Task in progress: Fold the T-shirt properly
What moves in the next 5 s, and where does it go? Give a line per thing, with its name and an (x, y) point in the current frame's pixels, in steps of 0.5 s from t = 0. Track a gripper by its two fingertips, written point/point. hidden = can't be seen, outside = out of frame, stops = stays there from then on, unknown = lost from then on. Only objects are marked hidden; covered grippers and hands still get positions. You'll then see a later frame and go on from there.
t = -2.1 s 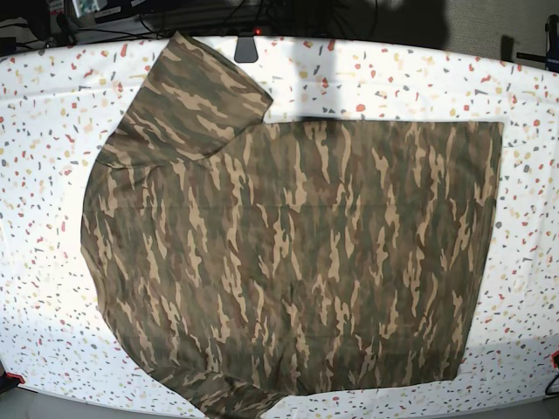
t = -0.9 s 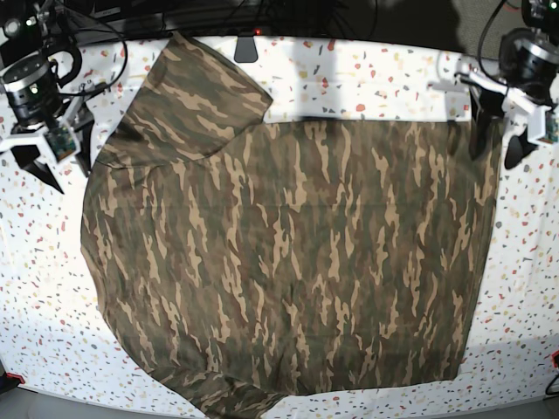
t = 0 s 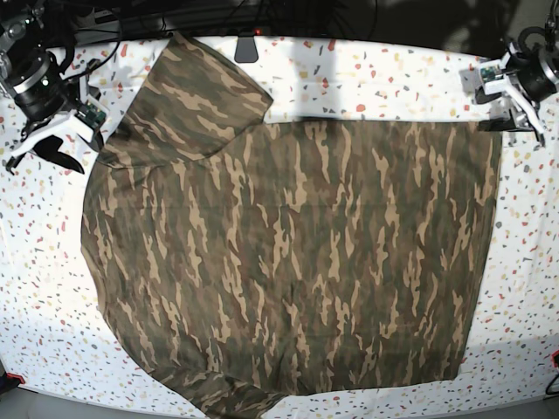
robot's left gripper: (488, 129)/(481, 104) (487, 137)/(482, 118) (482, 126)/(481, 125) (479, 127)/(478, 125) (478, 127)/(478, 125) (478, 127)/(478, 125) (479, 127)/(478, 125) (479, 127)/(478, 125) (479, 127)/(478, 125) (479, 127)/(478, 126) (476, 142)/(475, 140)
robot's right gripper: (109, 142)/(94, 165) (109, 142)/(94, 165) (147, 100)/(129, 132) (222, 49)/(210, 79) (240, 41)/(228, 69) (216, 46)/(203, 74) (176, 33)/(167, 61) (178, 37)/(168, 65) (177, 47)/(177, 48) (189, 71)/(189, 72) (193, 122)/(192, 124)

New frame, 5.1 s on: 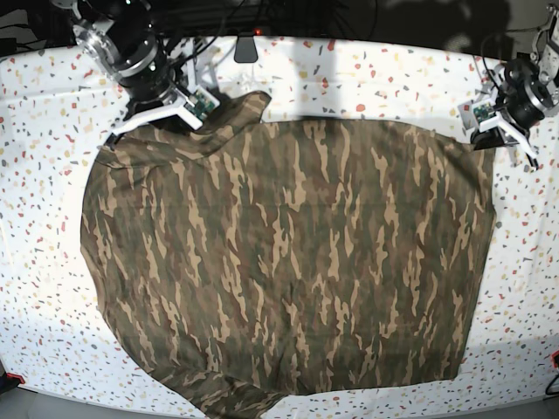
camouflage T-shirt: (280, 250) (279, 257) (279, 270) (279, 282) (279, 289) (280, 291) stops
robot's left gripper: (477, 147)/(476, 146) (466, 194)/(465, 192) (469, 226)/(469, 225) (475, 240)/(474, 239) (475, 252)/(474, 251) (473, 260)/(472, 259) (462, 259)/(461, 258) (463, 257)/(462, 256) (497, 285)/(483, 274) (494, 270)/(477, 262) (494, 265)/(477, 257)
robot's right gripper: (196, 132)/(195, 133) (190, 187)/(189, 188) (191, 247)/(190, 248) (173, 270)/(172, 271) (159, 301)/(158, 302) (168, 319)/(167, 320) (170, 330)/(169, 331) (183, 327)/(182, 329) (183, 327)/(182, 328) (184, 325)/(183, 326) (170, 331)/(146, 349)

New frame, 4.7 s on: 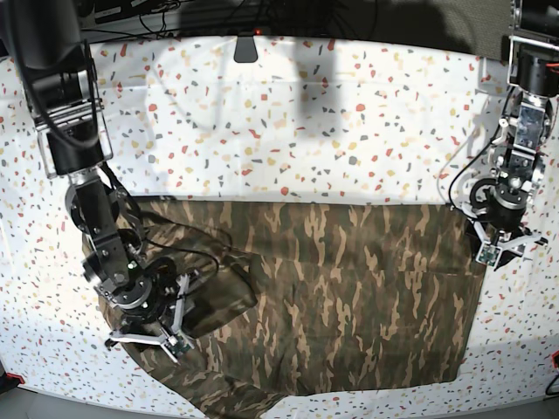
robot's left gripper: (494, 266)/(477, 258) (494, 265)/(477, 257) (494, 265)/(477, 258) (494, 265)/(477, 258) (496, 256)/(478, 250) (462, 289)/(442, 287) (439, 237)/(421, 235) (435, 230)/(418, 228) (434, 213)/(417, 210) (468, 251)/(452, 238) (444, 211)/(437, 192)
robot's right gripper: (195, 328)/(179, 342) (189, 330)/(162, 344) (219, 280)/(195, 293) (168, 347)/(140, 355) (201, 336)/(175, 345) (159, 296)/(132, 300) (169, 250)/(143, 256) (171, 228)/(147, 234) (164, 212)/(140, 220) (119, 201)/(101, 225) (121, 163)/(112, 192)

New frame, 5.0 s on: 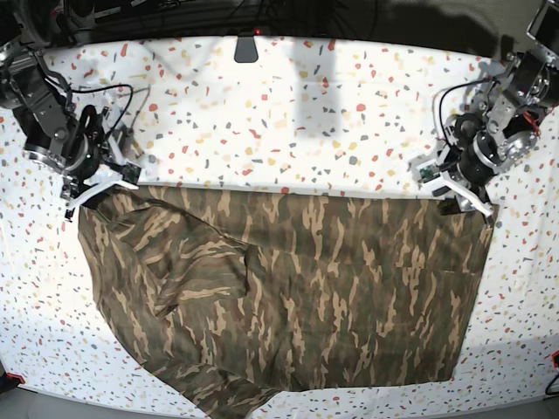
camouflage T-shirt: (278, 287) (278, 287) (278, 287) (278, 286) (275, 282) (263, 271) (263, 271) (263, 271) (273, 256) (276, 233) (279, 204)
robot's left gripper: (444, 211)/(437, 192) (455, 206)/(449, 189) (449, 201)/(447, 195) (450, 197)/(450, 197) (459, 173)/(459, 172) (459, 187)/(450, 170) (465, 198)/(460, 179) (454, 179)/(453, 178) (477, 155)/(477, 154) (479, 123)/(479, 122) (488, 82)/(488, 80)
robot's right gripper: (121, 163)/(112, 192) (134, 172)/(123, 199) (138, 183)/(128, 204) (132, 190)/(131, 192) (114, 186)/(114, 188) (109, 171)/(108, 173) (108, 173)/(108, 174) (108, 175)/(108, 177) (115, 169)/(114, 170) (109, 125)/(109, 127) (109, 79)/(108, 81)

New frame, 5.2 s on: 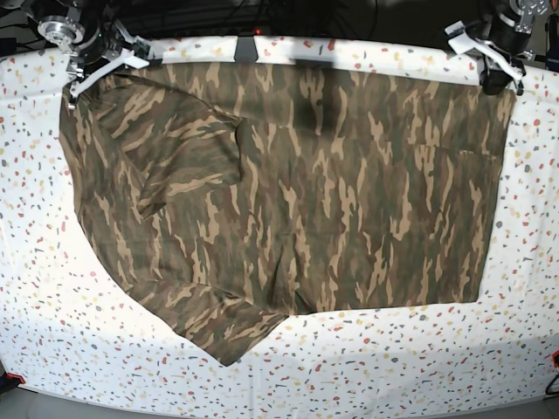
robot's left gripper: (489, 76)/(489, 75) (494, 74)/(494, 73) (500, 83)/(497, 70) (518, 66)/(516, 52) (506, 107)/(500, 94) (441, 246)/(420, 237) (442, 295)/(418, 289) (456, 370)/(429, 366) (475, 395)/(448, 392) (485, 412)/(464, 408) outside
robot's right gripper: (110, 70)/(110, 72) (109, 75)/(109, 77) (102, 69)/(96, 88) (114, 69)/(108, 89) (138, 107)/(127, 127) (227, 266)/(198, 276) (234, 298)/(204, 307) (229, 347)/(196, 356) (229, 347)/(196, 356) (227, 376)/(201, 382) outside

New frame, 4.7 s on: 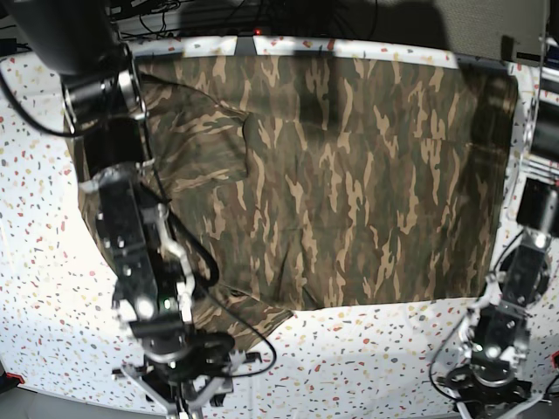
robot's left gripper: outside (540, 416)/(523, 415) (533, 347)/(518, 345) (487, 279)/(472, 280) (502, 287)/(487, 290) (483, 278)/(469, 280) (483, 274)/(469, 275) (499, 279)/(487, 281) (473, 261)/(462, 262) (479, 282)/(468, 283) (468, 273)/(457, 275)
robot's right gripper: (225, 409)/(200, 415) outside (191, 417)/outside (191, 407)/(170, 412) (206, 375)/(187, 383) (214, 368)/(195, 376) (212, 367)/(193, 376) (210, 362)/(191, 370) (218, 359)/(199, 368) stops

